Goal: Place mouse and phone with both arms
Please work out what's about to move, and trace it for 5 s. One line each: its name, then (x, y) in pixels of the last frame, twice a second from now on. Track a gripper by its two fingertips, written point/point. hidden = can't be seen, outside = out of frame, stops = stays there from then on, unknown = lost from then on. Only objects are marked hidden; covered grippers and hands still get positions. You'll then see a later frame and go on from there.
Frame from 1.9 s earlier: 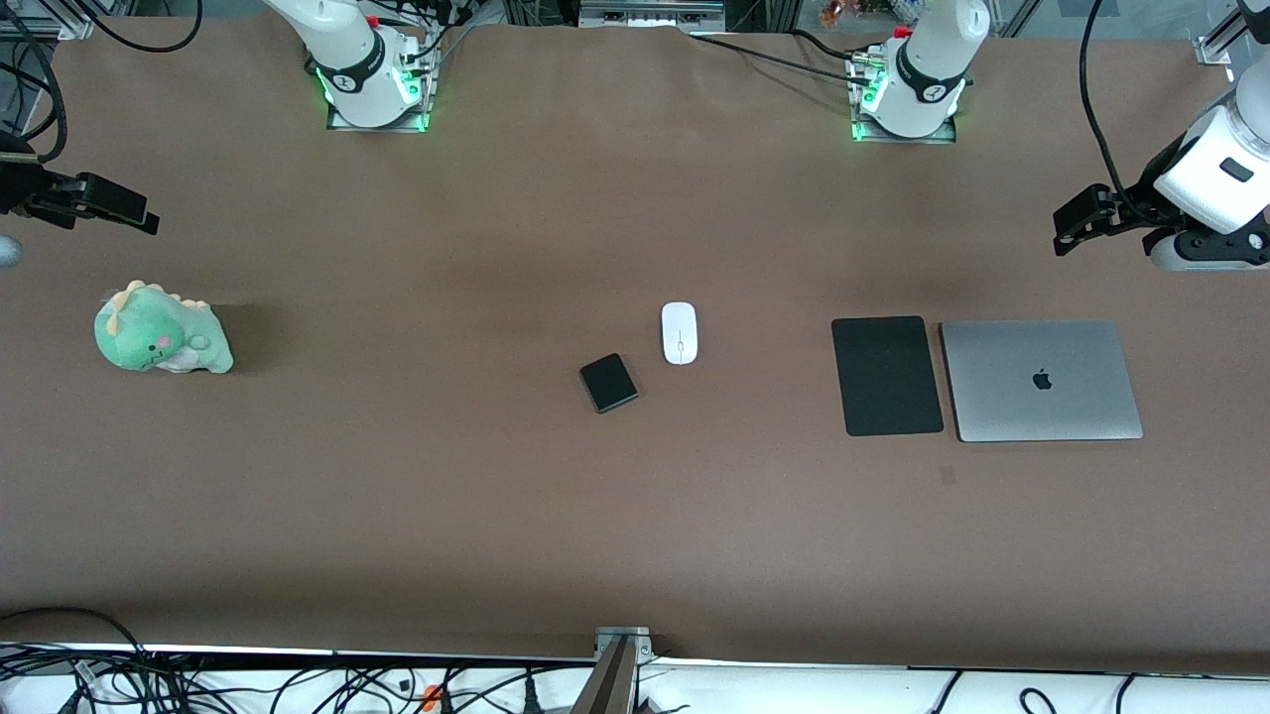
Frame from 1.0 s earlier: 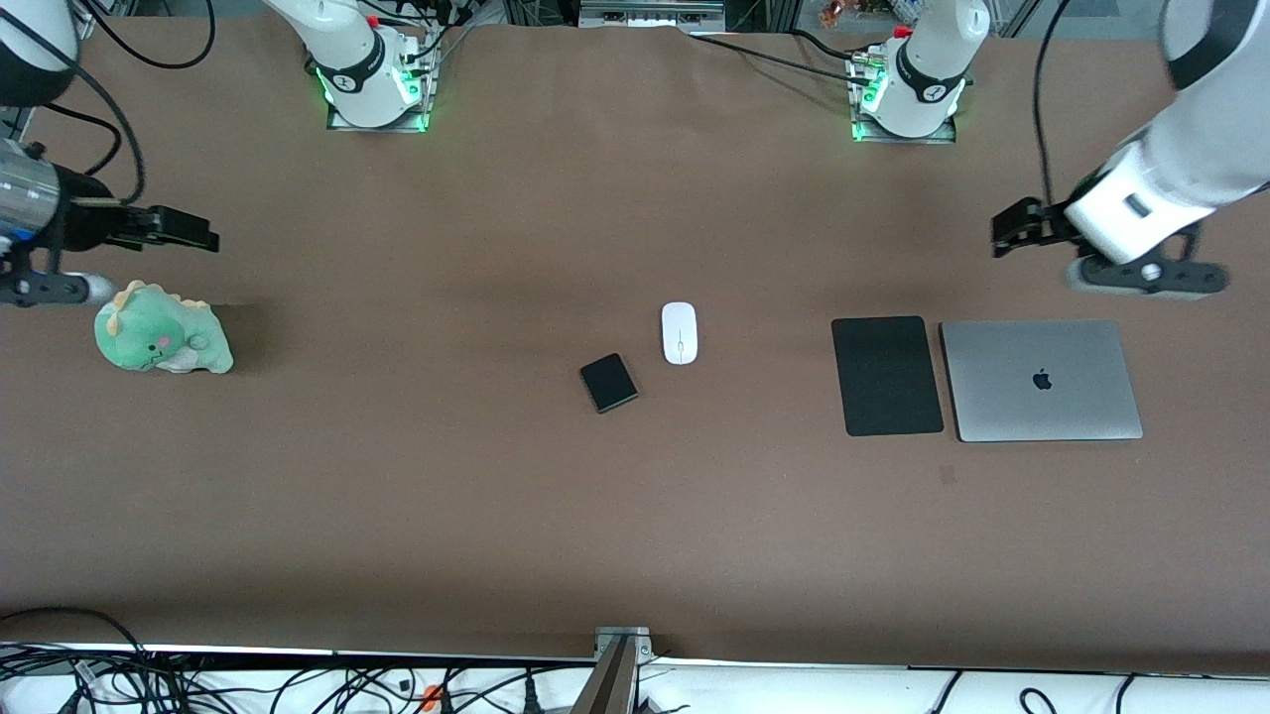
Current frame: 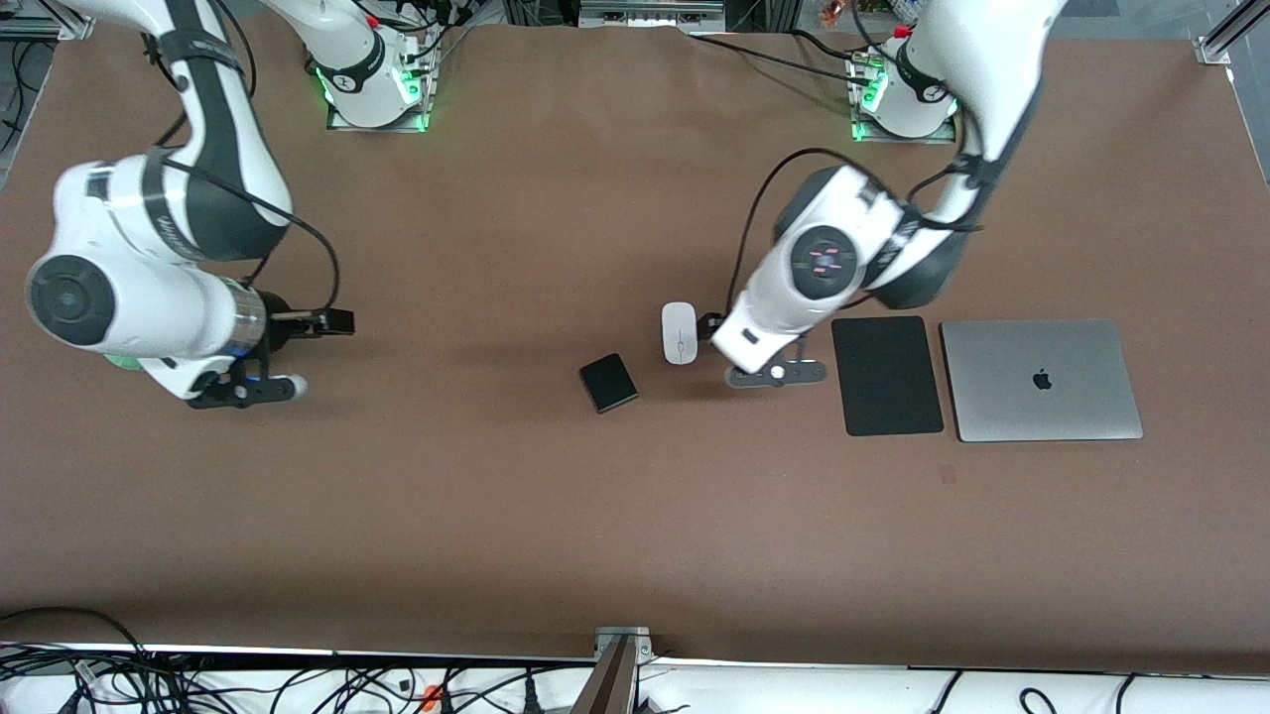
white computer mouse: (679, 331) hidden hidden hidden hidden hidden hidden hidden hidden (895, 383) (895, 383)
robot's left gripper: (714, 337)/(771, 335) (661, 340)/(712, 334) (649, 329)/(699, 325) (652, 332)/(702, 328) (660, 334)/(693, 332) (723, 346)/(759, 341) (870, 370)/(908, 369) (885, 385)/(921, 387) (878, 382)/(912, 384) (874, 380)/(928, 384) (925, 360)/(991, 365)
robot's right gripper: (285, 334)/(346, 328) (315, 350)/(376, 345) (359, 363)/(420, 354) (382, 375)/(440, 367) (383, 376)/(441, 368) (405, 389)/(463, 379) (479, 401)/(535, 383) (564, 401)/(614, 377) (580, 406)/(628, 385) (597, 400)/(644, 379) (600, 404)/(640, 385)

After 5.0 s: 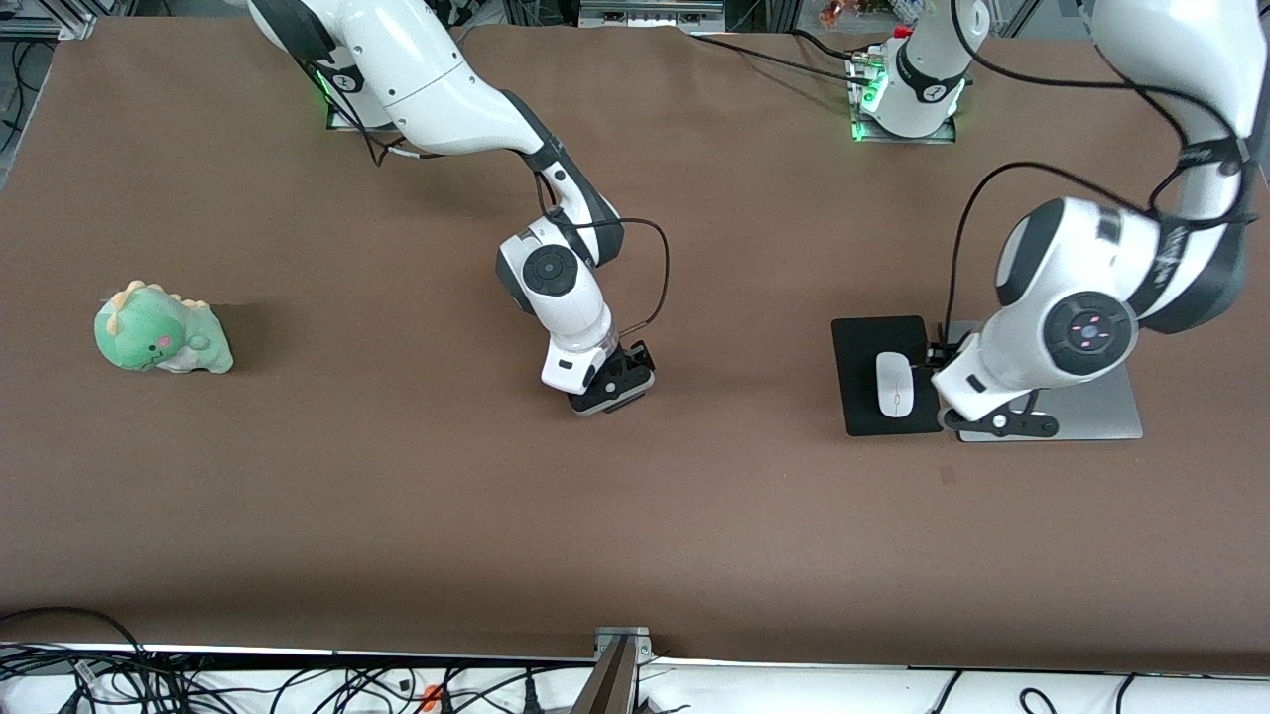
small black phone: (609, 383) hidden hidden hidden (307, 372) (261, 367) (268, 360) (278, 363) (288, 367) stops
robot's left gripper: (926, 360)/(991, 364) (1016, 299)/(1096, 300) (1084, 268)/(1165, 273) (1094, 249)/(1177, 251) stops
robot's right gripper: (600, 404)/(640, 385) (577, 408)/(618, 391) (479, 445)/(522, 428) (368, 418)/(411, 408) (263, 381)/(308, 379) (231, 377)/(276, 377) (238, 370)/(281, 372) (265, 377)/(306, 379) (262, 380)/(311, 383) (256, 370)/(304, 367) (154, 309)/(220, 301)

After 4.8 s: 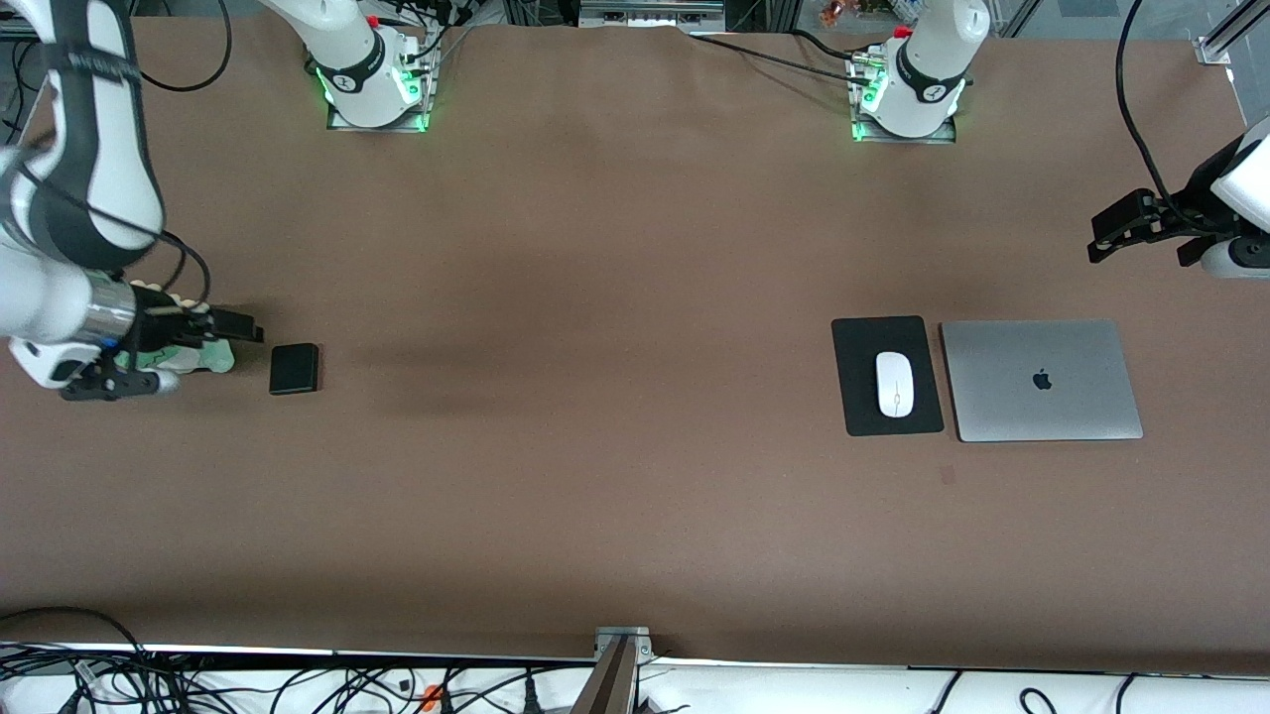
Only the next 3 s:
robot's right gripper: (202, 341)/(257, 335) (101, 266)/(174, 259) (71, 216)/(148, 214) (51, 195)/(132, 195) stops

